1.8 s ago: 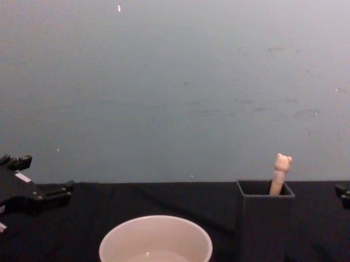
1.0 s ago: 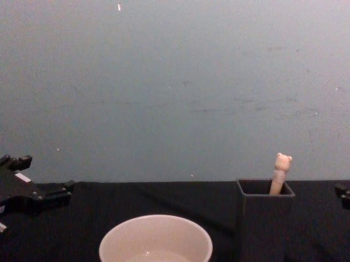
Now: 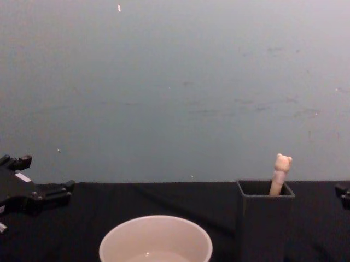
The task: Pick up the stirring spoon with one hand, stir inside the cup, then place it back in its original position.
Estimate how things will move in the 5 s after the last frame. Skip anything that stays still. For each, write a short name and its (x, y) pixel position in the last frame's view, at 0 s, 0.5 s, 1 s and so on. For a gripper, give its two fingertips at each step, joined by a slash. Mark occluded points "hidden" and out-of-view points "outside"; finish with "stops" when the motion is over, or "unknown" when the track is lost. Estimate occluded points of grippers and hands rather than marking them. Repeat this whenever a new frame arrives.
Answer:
metal spoon with bear-shaped handle: (270, 213) (270, 213) (270, 213) (270, 213) (270, 213) (270, 213) (272, 213) (266, 197) (251, 172) (236, 148) (221, 123)
robot's right gripper: (342, 190)/outside (331, 180)/outside (291, 175)/(324, 166) (259, 168)/(293, 160) (257, 169)/(291, 161) (263, 167)/(286, 161) (272, 165)/(280, 163) (268, 150)/(276, 149) (278, 100)/(286, 98) (276, 59)/(283, 57) (223, 71)/(231, 67)

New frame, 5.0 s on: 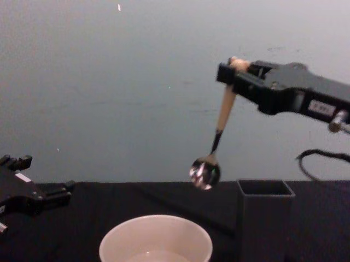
metal spoon with bear-shaped handle: (221, 123) (182, 165) (162, 196) (155, 211) (173, 210) (166, 210) (160, 211) (168, 209) (178, 217) (164, 223) (155, 221)
robot's right gripper: (223, 71)/(231, 67) (181, 113)/(187, 107) (154, 152)/(161, 144) (144, 168)/(151, 160) (162, 169)/(169, 160) (162, 185)/(168, 174) (140, 174)/(147, 165) (155, 163)/(162, 155) (174, 170)/(180, 162) (151, 189)/(158, 180) (145, 169)/(152, 162)

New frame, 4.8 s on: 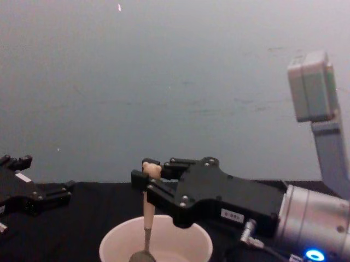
metal spoon with bear-shaped handle: (148, 223) (165, 218) (183, 214) (174, 213) (165, 212) (166, 211) (173, 224) (156, 227) (156, 215) (165, 209) (167, 203)
robot's right gripper: (138, 177)/(146, 168) (156, 167)/(163, 160) (173, 169)/(181, 161) (145, 188)/(153, 179) (140, 170)/(148, 163) (152, 168)/(160, 160) (172, 173)/(179, 165) (140, 188)/(148, 178) (140, 168)/(148, 161) (155, 165)/(163, 158) (155, 161)/(163, 154)

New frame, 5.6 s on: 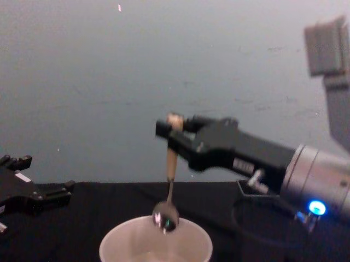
metal spoon with bear-shaped handle: (171, 174) (209, 107) (248, 103) (270, 119) (270, 146) (271, 172) (274, 190) (273, 202) (272, 212) (275, 211) (275, 210)
robot's right gripper: (162, 128)/(170, 122) (206, 49)/(215, 47) (258, 39)/(267, 37) (272, 67)/(280, 64) (267, 95)/(275, 92) (269, 126)/(277, 125) (273, 142)/(282, 140) (274, 155)/(283, 154) (272, 165)/(281, 163) (271, 164)/(282, 162) (261, 165)/(289, 160)

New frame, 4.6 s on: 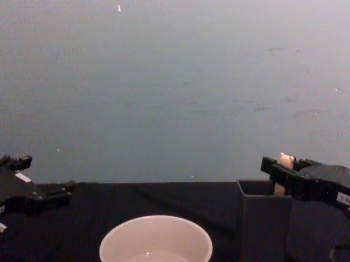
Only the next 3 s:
robot's right gripper: (269, 164)/(283, 162) (259, 165)/(291, 159) (265, 121)/(304, 117) (312, 142)/outside (302, 197)/(345, 183) stops

